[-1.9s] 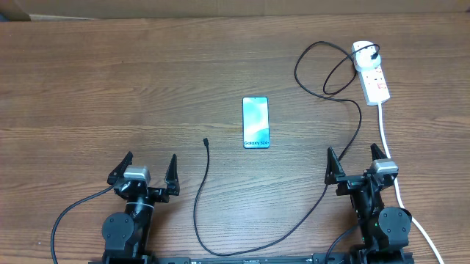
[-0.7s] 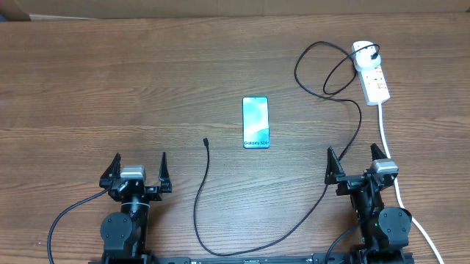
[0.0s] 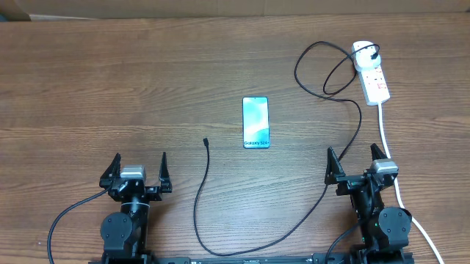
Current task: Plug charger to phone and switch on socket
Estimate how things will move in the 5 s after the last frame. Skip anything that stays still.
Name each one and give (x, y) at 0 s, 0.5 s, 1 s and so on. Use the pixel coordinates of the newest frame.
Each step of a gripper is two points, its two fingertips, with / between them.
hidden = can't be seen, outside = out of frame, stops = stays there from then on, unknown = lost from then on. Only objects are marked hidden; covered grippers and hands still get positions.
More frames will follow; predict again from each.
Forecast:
robot's left gripper: (121, 155)/(161, 155) (121, 155)/(161, 155) (121, 155)/(161, 155) (121, 155)/(161, 155) (130, 154)/(169, 156) (144, 143)/(174, 159) (96, 140)/(140, 146) (118, 107)/(163, 106) (167, 86)/(215, 81) (225, 98)/(264, 93) (238, 108)/(273, 105)

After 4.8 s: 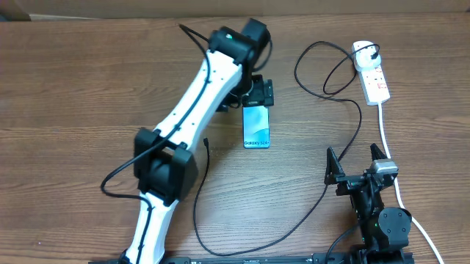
blue-screen smartphone: (256, 122) (256, 122) (256, 122) (256, 122) (256, 122) (256, 122) (256, 122) (256, 122) (249, 122) (242, 123) (237, 125)
robot's left gripper: (229, 110)/(265, 106) (239, 105)/(274, 102) (240, 113)/(273, 110) (242, 120)/(275, 119) (240, 118)/(272, 116) (240, 122)/(270, 120) (242, 122)/(269, 120) (244, 123)/(267, 120) (237, 125)/(260, 122) (226, 114)/(251, 109) (214, 117)/(238, 106)

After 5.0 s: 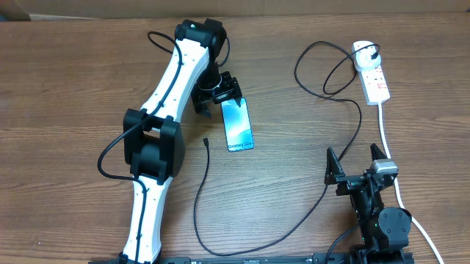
blue-screen smartphone: (237, 125) (237, 125) (237, 125) (237, 125) (238, 125) (239, 125) (237, 127) (235, 130) (240, 131) (249, 118) (255, 92)
robot's left gripper: (213, 116)/(239, 106) (225, 124)/(258, 118) (221, 128)/(252, 122) (221, 124)/(252, 121) (225, 126)/(251, 121) (227, 125)/(249, 121) (227, 126)/(248, 122) (221, 130)/(242, 127) (230, 136)/(250, 130) (254, 123)/(269, 107) (251, 96)/(256, 74)

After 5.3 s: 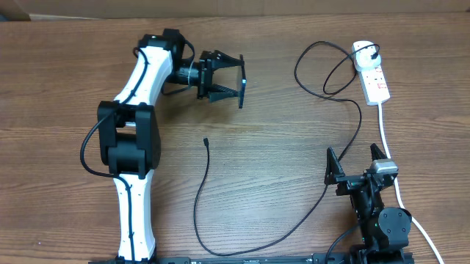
blue-screen smartphone: (242, 81) (228, 77) (228, 77) (228, 77) (228, 77) (228, 80) (236, 86) (238, 88) (239, 89) stops
robot's left gripper: (240, 89)/(242, 66) (227, 85)/(228, 62) (227, 85)/(227, 61) (227, 85)/(227, 62) (227, 85)/(227, 62) (228, 88)/(229, 65) (236, 96)/(241, 73) (237, 96)/(243, 74) (237, 98)/(243, 76) stops
robot's right gripper: (332, 149)/(371, 145) (329, 150)/(368, 144) (306, 188)/(319, 157) (323, 145)/(357, 142) (267, 109)/(295, 108) (229, 95)/(266, 93) (232, 97)/(259, 97) (236, 99)/(256, 100) (238, 97)/(255, 99) (241, 97)/(254, 99) (241, 100)/(252, 102)

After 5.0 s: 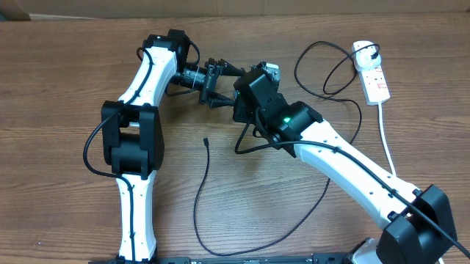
blue-screen smartphone: (242, 91) (242, 91) (242, 91) (242, 90) (241, 90) (251, 86) (267, 79) (262, 70) (253, 60) (243, 52) (232, 48)
robot's left gripper: (240, 99)/(247, 78) (240, 99)/(247, 78) (240, 99)/(247, 78) (240, 99)/(247, 77) (240, 99)/(247, 77) (240, 103)/(250, 70) (230, 93)/(240, 66) (182, 79)/(208, 68) (161, 82)/(196, 66) (198, 64)/(224, 36) (215, 59)/(222, 35)
robot's right gripper: (241, 100)/(252, 102) (243, 100)/(250, 101) (243, 102)/(249, 103) (242, 99)/(249, 100) (244, 97)/(248, 98) (247, 98)/(247, 98) (268, 92)/(268, 92) (278, 68)/(278, 68) (264, 63)/(264, 63) (261, 56)/(261, 56) (235, 54)/(235, 54)

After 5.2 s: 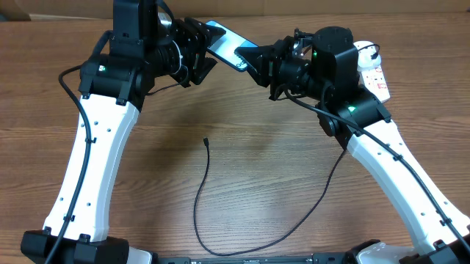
blue-screen smartphone: (228, 46) (224, 48) (223, 52) (222, 51) (217, 56) (195, 78) (160, 112) (140, 131) stops
robot's left gripper: (216, 59)/(222, 35) (217, 57)/(221, 35) (218, 53)/(221, 39) (219, 50)/(220, 46) (220, 48)/(220, 48) (182, 70)/(182, 70) (140, 110)/(141, 110) (130, 121)/(130, 121) stops
robot's right gripper: (238, 55)/(238, 55) (235, 58)/(235, 58) (233, 61)/(233, 61) (233, 60)/(233, 60) (223, 53)/(226, 84) (229, 84)/(248, 113) (217, 130)/(242, 141) (211, 146)/(224, 149) (208, 148)/(219, 151) (206, 147)/(214, 149) (203, 148)/(210, 149)

